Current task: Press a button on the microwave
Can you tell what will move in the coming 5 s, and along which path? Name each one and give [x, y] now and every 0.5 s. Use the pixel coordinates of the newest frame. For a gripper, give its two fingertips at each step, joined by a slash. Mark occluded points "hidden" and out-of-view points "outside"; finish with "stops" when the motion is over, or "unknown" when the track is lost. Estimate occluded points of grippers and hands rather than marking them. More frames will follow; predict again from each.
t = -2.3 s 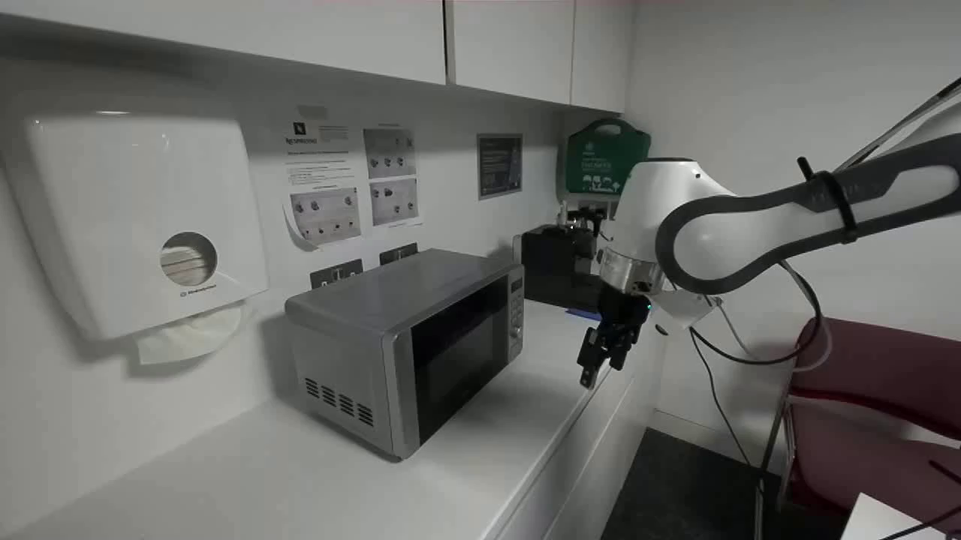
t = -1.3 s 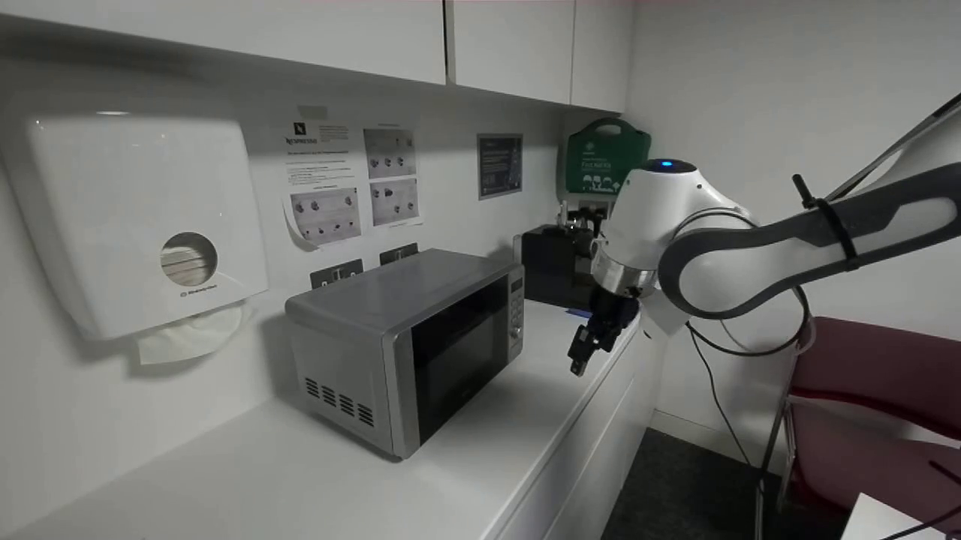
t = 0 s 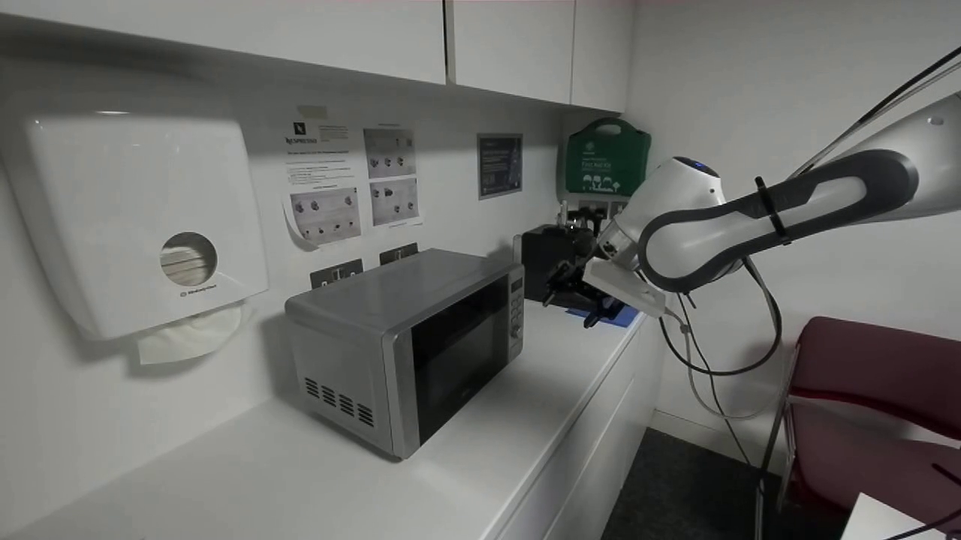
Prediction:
gripper: [583, 323]/[545, 304] [583, 324]/[545, 305] [576, 307]/[548, 279] [582, 295]/[569, 273] [569, 284]/[569, 282] [549, 302]/[549, 302] [534, 312]/[534, 312] [515, 316]/[515, 316] [512, 316]/[512, 316] [514, 312]/[514, 312] [519, 305]/[519, 305]

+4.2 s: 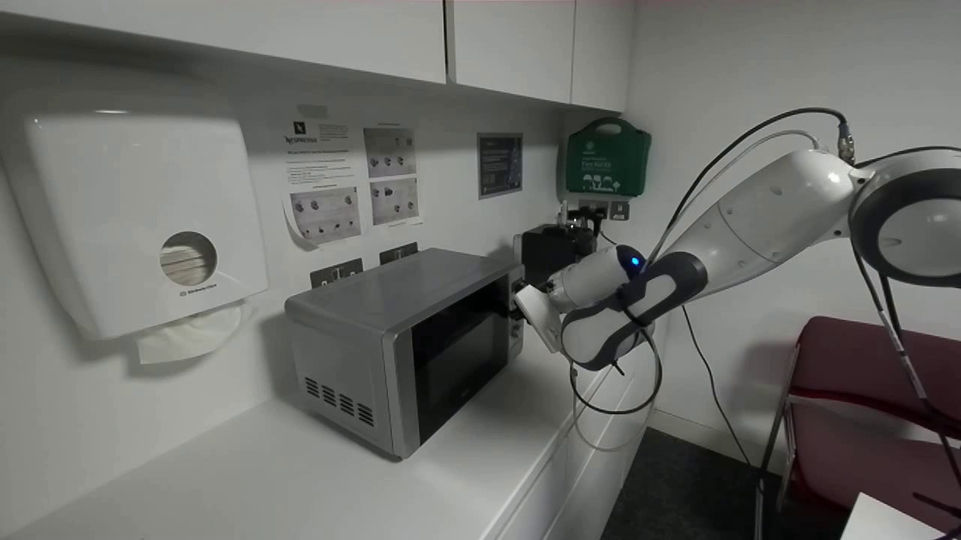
gripper: [512, 315]/[512, 315] [516, 309]/[516, 309] [519, 306]/[519, 306] [516, 307]/[516, 307] [517, 304]/[517, 304] [531, 303]/[531, 303] [529, 306]/[529, 306] [527, 312]/[527, 312] stops

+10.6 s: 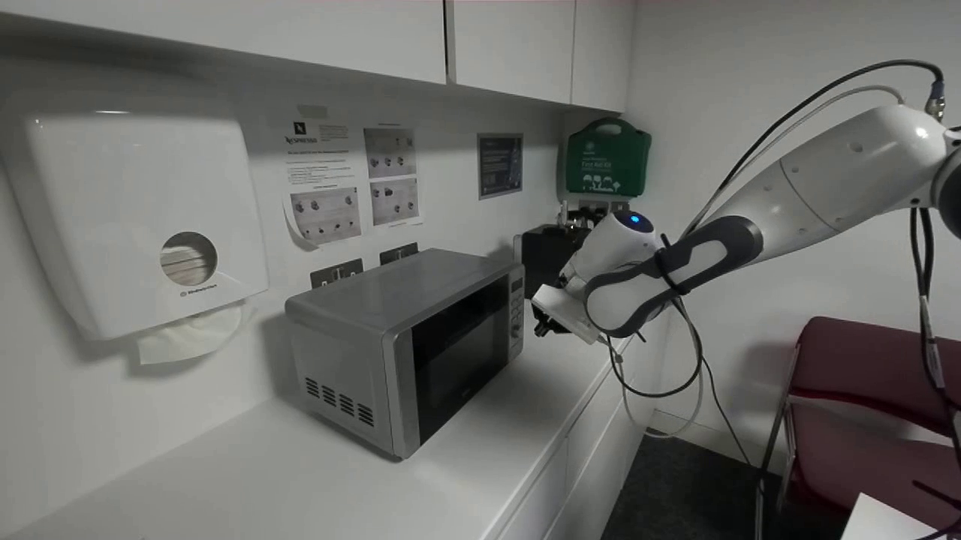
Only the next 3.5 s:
gripper: [538, 333]/[538, 333] [583, 355]/[583, 355] [603, 358]/[599, 357] [611, 357]/[597, 355] [616, 361]/[591, 358] [627, 369]/[578, 370] [631, 387]/[587, 396] [643, 391]/[602, 404]

